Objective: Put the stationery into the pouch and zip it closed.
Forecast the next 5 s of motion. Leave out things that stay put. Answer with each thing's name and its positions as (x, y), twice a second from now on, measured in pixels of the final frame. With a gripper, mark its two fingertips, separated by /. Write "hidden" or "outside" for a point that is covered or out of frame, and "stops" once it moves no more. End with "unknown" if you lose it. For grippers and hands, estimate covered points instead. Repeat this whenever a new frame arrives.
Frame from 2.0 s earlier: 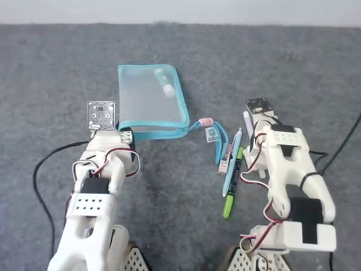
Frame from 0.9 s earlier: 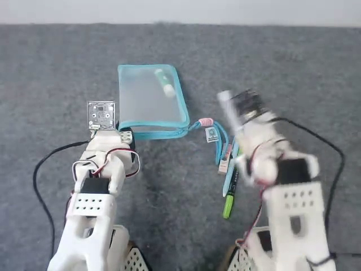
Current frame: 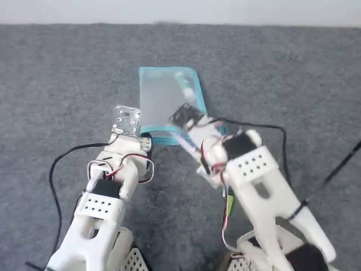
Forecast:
blue-trimmed mesh zipper pouch: (171, 106) (186, 111) (186, 111) (186, 111) (171, 109) (157, 107) (146, 106) (146, 106) (147, 105) stops
green and white glue stick: (186, 86) (200, 92) (201, 92) (201, 93) (188, 91) (175, 90) (164, 89) (164, 89) (165, 89) stops
pale lilac pen: (197, 157) (193, 138) (192, 135) (190, 133) (178, 120) (166, 108) (156, 98) (156, 98) (157, 98) stops
green and black marker: (234, 182) (234, 182) (234, 182) (234, 182) (234, 182) (234, 182) (233, 182) (233, 182) (234, 183) (236, 184) (243, 174)
left gripper: (140, 132)/(144, 131) (155, 137)/(159, 137) (154, 136)/(158, 137) (154, 136)/(158, 136) (136, 132)/(140, 132) (119, 129)/(123, 128) (105, 126)/(109, 124) (105, 126)/(109, 124) (107, 125)/(111, 124) (110, 125)/(114, 124) (111, 125)/(115, 124)
right gripper: (195, 158)/(200, 154) (195, 145)/(201, 141) (201, 133)/(211, 128) (206, 120)/(221, 115) (215, 134)/(229, 129) (223, 148)/(237, 144) (230, 160)/(244, 156) (233, 159)/(246, 156) (233, 159)/(245, 156) (233, 159)/(243, 156) (241, 149)/(249, 147)

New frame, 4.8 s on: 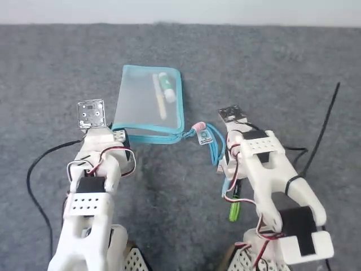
blue-trimmed mesh zipper pouch: (149, 104) (149, 104) (149, 104) (149, 104) (149, 104) (149, 104) (164, 106) (178, 108) (181, 109) stops
green and white glue stick: (167, 88) (167, 88) (167, 88) (167, 88) (167, 88) (167, 88) (179, 88) (191, 89) hidden hidden hidden
pale lilac pen: (159, 97) (159, 97) (159, 97) (159, 97) (159, 97) (159, 97) (172, 97) (185, 97) hidden hidden hidden
green and black marker: (237, 185) (252, 157) (260, 142) (257, 145) (256, 146) (255, 147) (228, 157) (201, 166) (201, 147) (197, 130) (189, 113)
left gripper: (111, 125)/(115, 124) (111, 125)/(115, 124) (111, 125)/(115, 124) (111, 125)/(115, 124) (111, 125)/(115, 124) (111, 125)/(115, 124) (129, 129)/(133, 128) (146, 133)/(150, 132) (152, 135)/(156, 135) (157, 137)/(161, 137) (156, 136)/(160, 136)
right gripper: (235, 159)/(243, 156) (251, 135)/(258, 134) (258, 125)/(265, 125) (253, 136)/(262, 136) (250, 142)/(262, 142) (251, 143)/(259, 143) (223, 154)/(230, 151) (196, 165)/(201, 159) (195, 144)/(201, 139) (192, 128)/(199, 123) (192, 121)/(202, 115)

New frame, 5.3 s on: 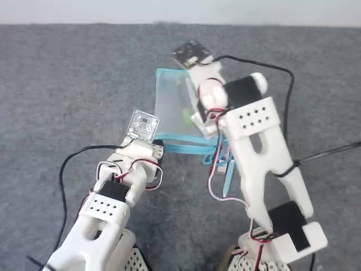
blue-trimmed mesh zipper pouch: (186, 111) (169, 113) (164, 113) (164, 113) (164, 113) (164, 113) (164, 113) (171, 112) (183, 111) stops
green and white glue stick: hidden (190, 97) (184, 97) (184, 97) (184, 97) (184, 97) (184, 97) (189, 95) (198, 93) (201, 94) hidden
pale lilac pen: (192, 100) (180, 106) (174, 106) (174, 106) (174, 106) (174, 106) (174, 106) (180, 104) (191, 102) (194, 102) hidden
green and black marker: (184, 102) (172, 102) (166, 103) (166, 103) (166, 103) (166, 103) (166, 103) (172, 102) (182, 100) (184, 100) hidden
light blue pen: (232, 163) (232, 163) (232, 163) (232, 163) (231, 162) (239, 160) (259, 156) (230, 160) (207, 177) (204, 156) (196, 130)
left gripper: (154, 136)/(158, 136) (128, 132)/(132, 132) (124, 132)/(128, 132) (124, 132)/(128, 132) (124, 132)/(127, 132) (124, 132)/(127, 132) (124, 132)/(127, 132) (133, 132)/(137, 132) (148, 134)/(152, 134) (152, 136)/(156, 136) (156, 136)/(160, 136)
right gripper: (198, 119)/(212, 112) (238, 139)/(252, 136) (232, 151)/(245, 148) (228, 156)/(241, 153) (227, 158)/(238, 155) (235, 154)/(243, 152) (254, 145)/(262, 143) (223, 155)/(230, 151) (197, 173)/(202, 167) (195, 151)/(201, 146) (188, 121)/(197, 116)

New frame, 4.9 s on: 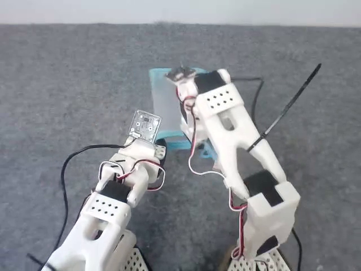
blue-trimmed mesh zipper pouch: (182, 108) (186, 111) (173, 110) (160, 108) (150, 107) stops
green and black marker: hidden (186, 96) (173, 95) (160, 94) (150, 93) stops
light blue pen: (196, 128) (197, 141) (181, 134) (164, 128) (152, 122) (155, 122) stops
small pink box: (222, 156) (222, 156) (222, 156) (222, 156) (222, 156) (222, 156) (221, 156) hidden (227, 153) (233, 152) (241, 150)
left gripper: (156, 136)/(160, 136) (157, 137)/(161, 137) (141, 133)/(145, 133) (124, 130)/(128, 129) (111, 126)/(115, 125) stops
right gripper: (189, 122)/(196, 118) (187, 116)/(199, 110) (198, 130)/(211, 125) (210, 145)/(223, 139) (219, 156)/(232, 151) (216, 155)/(230, 151) (215, 152)/(229, 151) (213, 154)/(226, 152) (218, 153)/(230, 152) (228, 151)/(239, 150) (236, 150)/(247, 150)

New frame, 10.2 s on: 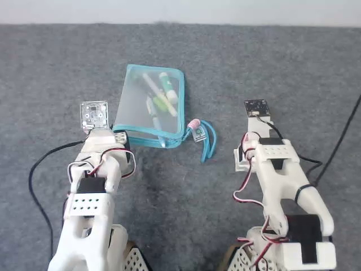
blue-trimmed mesh zipper pouch: (151, 106) (151, 106) (155, 107) (174, 108) (183, 109) (184, 109) (176, 105) (177, 104) (158, 104) (147, 106) (151, 108)
green and white glue stick: (168, 88) (168, 88) (172, 88) (189, 90) (195, 91) (195, 89) hidden hidden (157, 85) (157, 88) (160, 90)
pale lilac pen: (160, 95) (160, 95) (163, 95) (180, 97) (187, 98) (186, 97) (177, 93) (176, 92) (158, 92) (148, 94) (151, 96)
green and black marker: (150, 92) (150, 92) (153, 93) (171, 95) (177, 96) (177, 95) hidden hidden (142, 93) (141, 95) (144, 97)
light blue pen: (156, 122) (156, 122) (160, 123) (179, 125) (187, 123) (188, 117) (182, 109) (181, 103) (168, 104) (161, 105) (167, 108)
small pink box: (248, 150) (254, 145) (250, 145) (210, 164) hidden hidden hidden (170, 112) (146, 104) (133, 100) (133, 100)
left gripper: (112, 126)/(116, 125) (113, 126)/(117, 125) (117, 128)/(121, 127) (141, 133)/(145, 133) (153, 136)/(157, 136) (158, 137)/(162, 137) (161, 136)/(165, 136) (163, 134)/(167, 134) (131, 123)/(135, 122) (111, 117)/(115, 115) (116, 120)/(120, 118)
right gripper: (243, 151)/(253, 150) (249, 147)/(259, 146) (246, 149)/(256, 147) (208, 170)/(215, 164) (192, 166)/(199, 159) (191, 145)/(199, 139) (176, 123)/(186, 117) (179, 118)/(192, 112) (195, 139)/(204, 135) (204, 154)/(209, 150) (206, 159)/(210, 155)

